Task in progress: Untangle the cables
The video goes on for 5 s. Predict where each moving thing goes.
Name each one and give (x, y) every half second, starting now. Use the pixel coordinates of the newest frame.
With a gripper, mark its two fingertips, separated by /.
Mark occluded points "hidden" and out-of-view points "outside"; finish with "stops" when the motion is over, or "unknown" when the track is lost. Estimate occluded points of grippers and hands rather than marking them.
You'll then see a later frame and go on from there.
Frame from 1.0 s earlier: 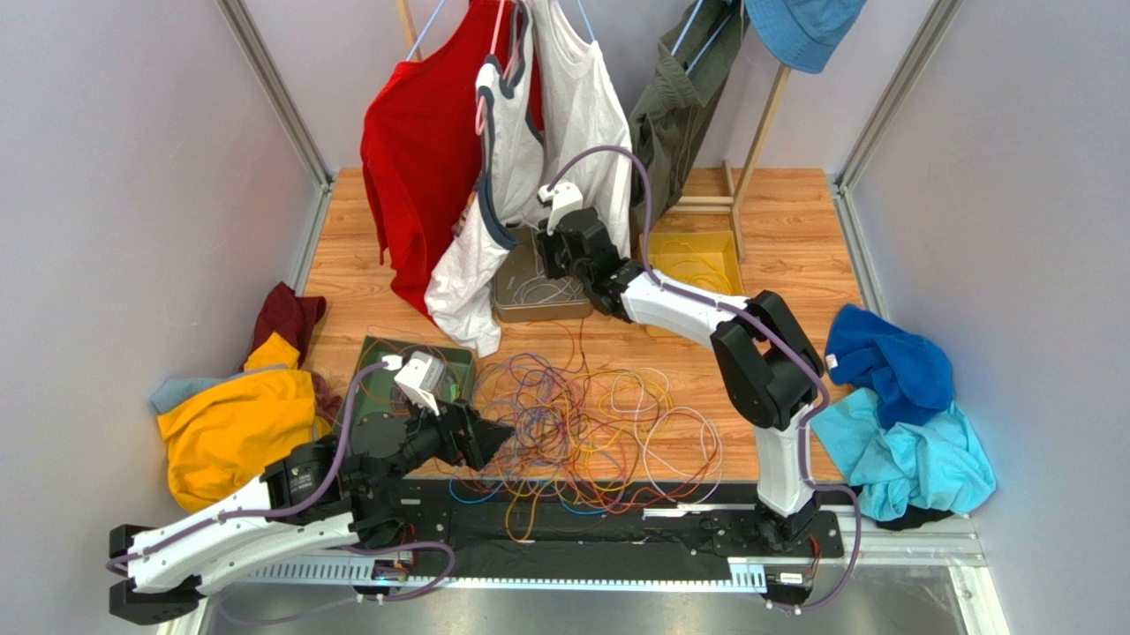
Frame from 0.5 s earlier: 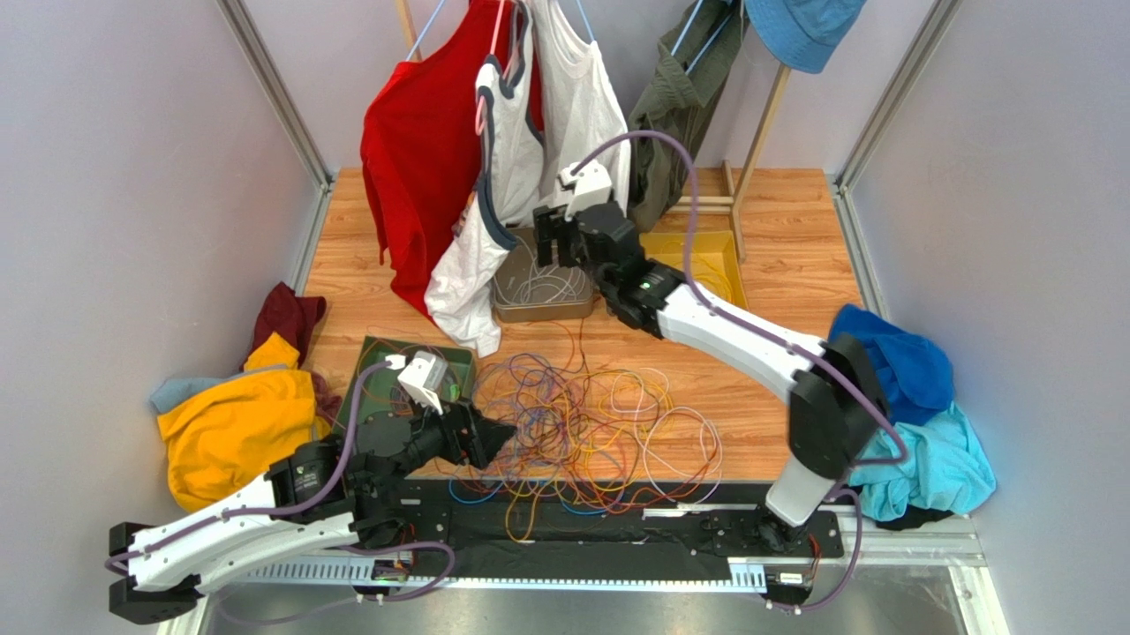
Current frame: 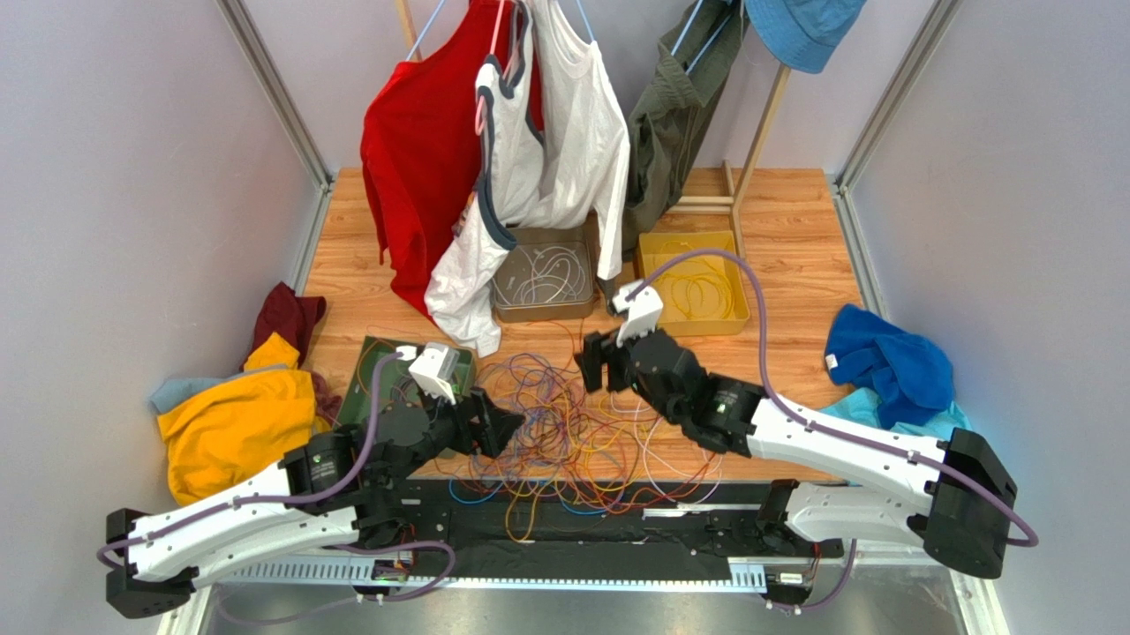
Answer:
white cable: (664, 441) (664, 441) (664, 441) (638, 409) (649, 340) (635, 226) (656, 218) (572, 247) (605, 283) (572, 291) (543, 283)
red cable: (632, 446) (632, 446) (632, 446) (615, 439) (611, 438) (620, 443) stops
robot's left gripper: (486, 403)/(523, 415) (503, 404)/(540, 415) (505, 406)/(541, 417) (506, 408)/(541, 419) (505, 402)/(539, 413) (525, 409)/(557, 425) (574, 402)/(597, 437) (608, 391)/(608, 391) (548, 345)/(548, 345) (524, 278)/(524, 278) (529, 229)/(529, 229)
robot's right gripper: (578, 353)/(613, 338) (611, 395)/(645, 384) (640, 403)/(640, 403) (606, 353)/(606, 353) (635, 270)/(635, 270) (690, 90)/(690, 90) (687, 97)/(687, 97) (621, 169)/(621, 169) (670, 231)/(670, 231) (626, 265)/(626, 265) (552, 272)/(552, 272)

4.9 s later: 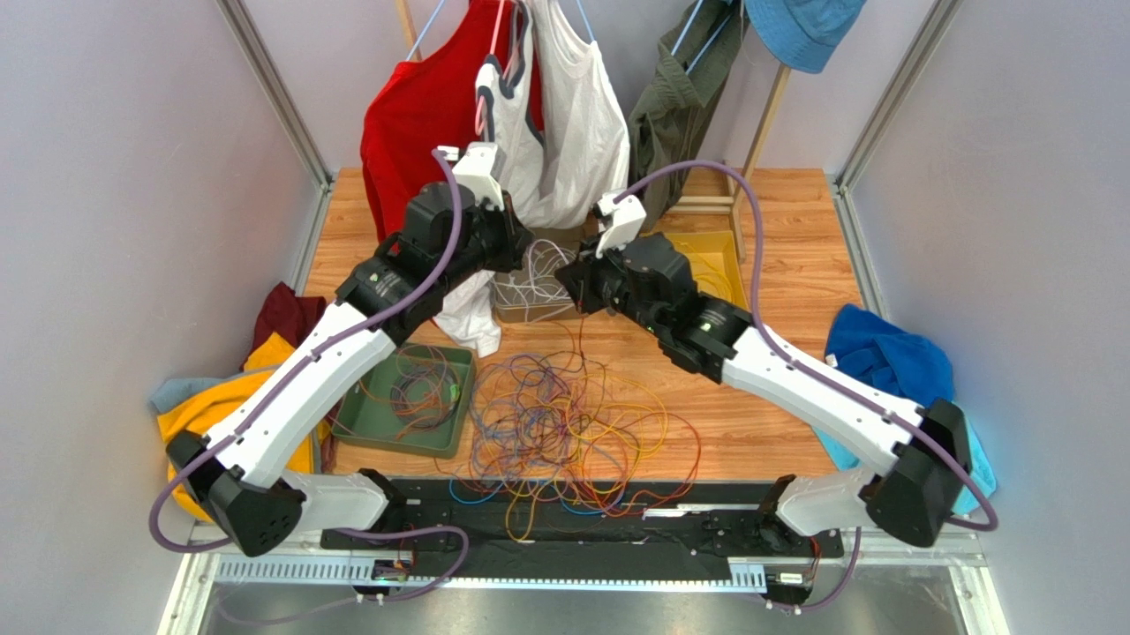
white cable: (544, 286) (538, 264) (537, 261) (538, 263) (545, 280) (547, 292) (549, 291) (549, 291) (549, 291) (548, 285) (541, 278)
robot's left gripper: (532, 235)/(532, 235) (543, 186)/(543, 186) (547, 176)/(547, 176) (541, 167)/(541, 167) (540, 174)/(558, 175) (534, 199)/(564, 201) (529, 263)/(559, 268) (521, 322)/(549, 329) (499, 346)/(527, 351) (497, 349)/(524, 354) (492, 352)/(519, 357)
robot's right gripper: (558, 271)/(558, 271) (527, 229)/(527, 229) (548, 252)/(548, 252) (552, 259)/(552, 259) (547, 260)/(566, 257) (554, 263)/(578, 260) (560, 338)/(585, 331) (559, 335)/(581, 331) (559, 321)/(571, 319) (567, 316)/(567, 316) (536, 262)/(536, 262)

